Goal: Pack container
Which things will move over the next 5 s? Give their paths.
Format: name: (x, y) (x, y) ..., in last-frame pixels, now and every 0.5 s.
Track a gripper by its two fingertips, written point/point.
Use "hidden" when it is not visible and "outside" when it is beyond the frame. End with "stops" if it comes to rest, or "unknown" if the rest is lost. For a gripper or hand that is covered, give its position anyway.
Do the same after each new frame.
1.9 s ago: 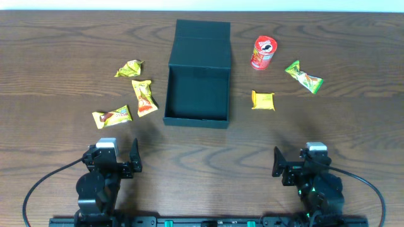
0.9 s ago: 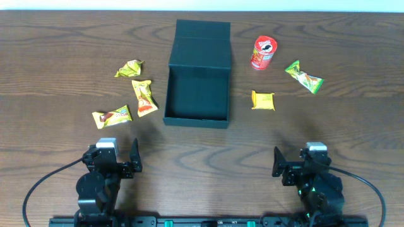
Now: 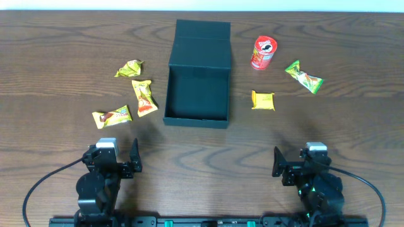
red Pringles can: (263, 53) (263, 53) (263, 53) (263, 53) (263, 53) (263, 53) (263, 53) (263, 53) (263, 54) (264, 47) (240, 65)
robot's right gripper: (277, 149)/(309, 148) (269, 140)/(290, 143) (276, 125)/(287, 126) (257, 60)/(282, 70) (254, 25)/(283, 33) (250, 41)/(277, 49) (250, 44)/(276, 52) (252, 47)/(274, 53) (254, 48)/(273, 53) (258, 40)/(278, 45) (229, 59)/(251, 59)

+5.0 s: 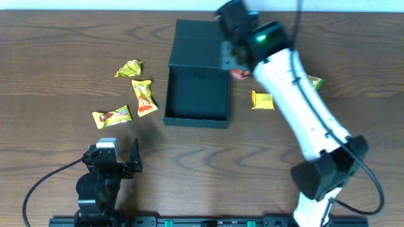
red Pringles can: (240, 65) (225, 78) (210, 91) (205, 101) (200, 103) hidden hidden (187, 109) stops
robot's right gripper: (229, 59)/(251, 59) (200, 89)/(218, 83) (197, 97)/(214, 90) (193, 107)/(209, 99) (185, 108)/(205, 97) (181, 110)/(207, 96) (169, 101)/(196, 87) (191, 83)/(191, 83) (186, 80)/(186, 80) (187, 91)/(187, 91) (180, 98)/(180, 98)

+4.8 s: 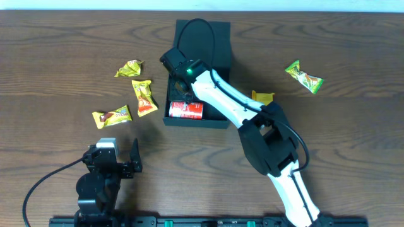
robot's right gripper: (182, 96)/(182, 96) (180, 99)/(180, 99) (207, 84)/(207, 84) (215, 101)/(215, 101) (201, 105)/(201, 105) (203, 110)/(203, 110) (203, 90)/(203, 90) (184, 84)/(184, 84) (180, 98)/(180, 98) (181, 98)/(181, 98) (224, 56)/(224, 56)

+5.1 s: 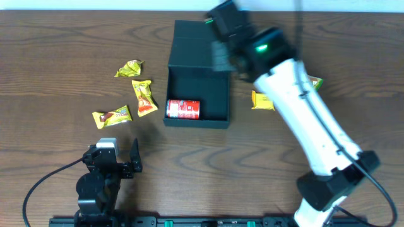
small plain yellow packet: (263, 101) (263, 101) (263, 101) (263, 101) (262, 100) (261, 96) (243, 83) (214, 94) (213, 110) (212, 112) (212, 113)
robot's right gripper: (239, 55)/(239, 55) (246, 104)/(272, 108) (251, 101)/(279, 106) (248, 102)/(275, 104) (252, 101)/(271, 103) (255, 102)/(269, 103) (240, 73)/(254, 73) (207, 100)/(219, 99) (206, 112)/(222, 111) (202, 109)/(220, 108) (222, 56)/(248, 50)

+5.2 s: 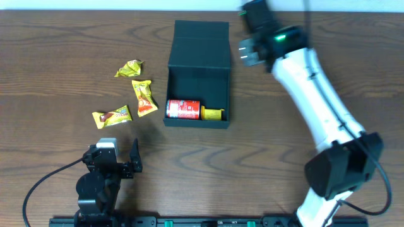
green snack packet: hidden (304, 78) (305, 77) (306, 76) (306, 75) (296, 74) (250, 71) (220, 75) (216, 88) (218, 93) (217, 94)
robot's right gripper: (259, 51)/(285, 45) (308, 59)/(335, 55) (291, 76)/(316, 69) (299, 72)/(311, 68) (301, 69)/(306, 68) (299, 67)/(299, 67) (236, 47)/(236, 47) (220, 68)/(220, 68) (218, 84)/(218, 84) (219, 86)/(219, 86) (215, 87)/(220, 87)

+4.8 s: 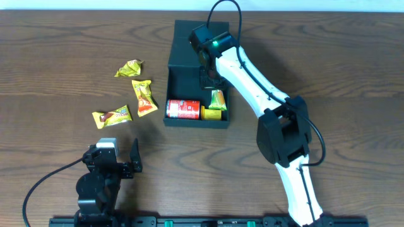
robot's left gripper: (105, 139)/(137, 140) (105, 139)/(137, 140) (104, 139)/(137, 140) (104, 139)/(137, 140) (129, 143)/(151, 141) (136, 137)/(153, 134) (97, 117)/(129, 109) (105, 102)/(135, 101) (129, 95)/(154, 96) (136, 91)/(153, 91) (138, 93)/(152, 93)
robot's right gripper: (218, 87)/(218, 87) (213, 87)/(224, 87) (216, 57)/(234, 54) (265, 98)/(287, 92) (263, 163)/(299, 149) (254, 161)/(288, 146) (255, 160)/(289, 145) (258, 158)/(292, 142) (259, 157)/(294, 141) stops

